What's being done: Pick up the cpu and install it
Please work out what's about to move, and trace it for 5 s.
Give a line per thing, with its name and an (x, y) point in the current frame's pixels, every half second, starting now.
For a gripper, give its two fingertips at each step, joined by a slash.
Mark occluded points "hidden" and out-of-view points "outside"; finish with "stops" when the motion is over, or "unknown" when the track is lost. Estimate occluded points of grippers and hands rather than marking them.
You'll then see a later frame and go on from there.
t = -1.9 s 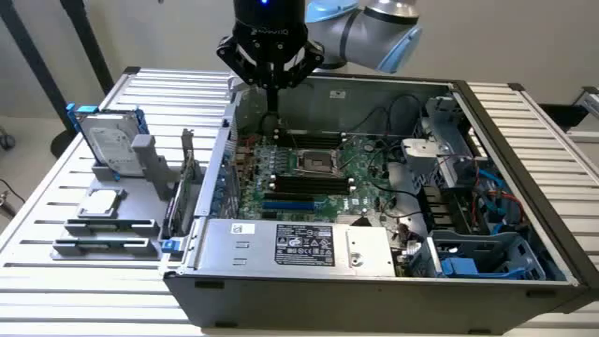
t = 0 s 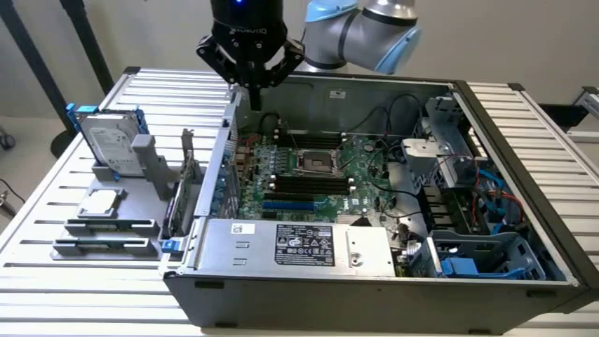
gripper: (258, 107)/(258, 107) (242, 107)/(242, 107) (226, 106)/(225, 106) (209, 106)/(209, 106) (193, 105)/(192, 105) (176, 105)/(176, 104) (161, 103)/(160, 103) (147, 102)/(146, 102) (134, 102)/(133, 102) (120, 102)/(120, 102) (108, 102)/(107, 102)

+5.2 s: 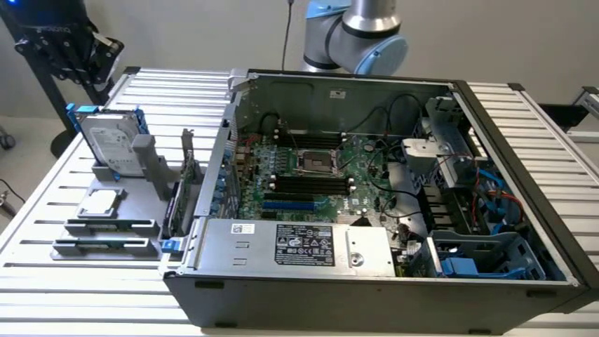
gripper: (104, 102)/(103, 102) (96, 102)/(95, 102) (89, 101)/(88, 101) (84, 101)/(84, 101) (81, 103)/(81, 103) (77, 105)/(76, 105) (72, 106)/(72, 106) (71, 106)/(70, 106) (71, 106)/(70, 106) (71, 106)/(70, 106) (77, 107)/(63, 106)

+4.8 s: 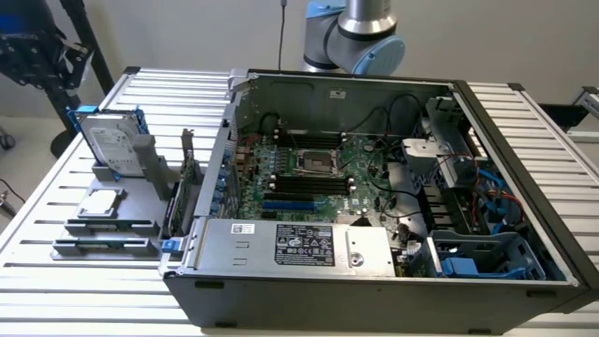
gripper: (73, 107)/(68, 106) (81, 106)/(59, 106) (88, 106)/(51, 105) (93, 110)/(50, 108) (94, 116)/(52, 115) (96, 122)/(54, 121) (97, 128)/(56, 127) (100, 133)/(58, 132) (102, 137)/(61, 137) (103, 142)/(63, 142) (103, 147)/(63, 147)

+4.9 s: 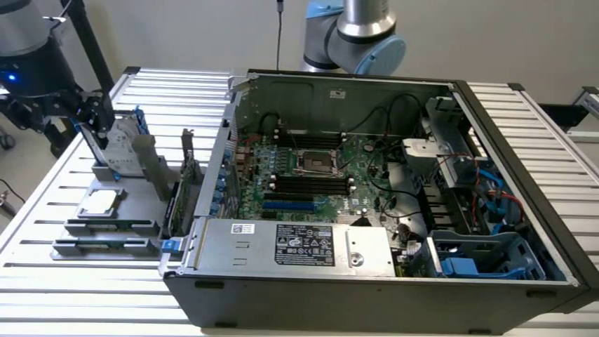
gripper: (104, 146)/(63, 145) (102, 151)/(62, 151) (101, 156)/(60, 157) (102, 161)/(62, 162) (104, 166)/(64, 166) (106, 169)/(67, 170) (108, 174)/(69, 174) (110, 177)/(72, 178) (112, 182)/(74, 182) (113, 186)/(75, 187) (114, 189)/(76, 190)

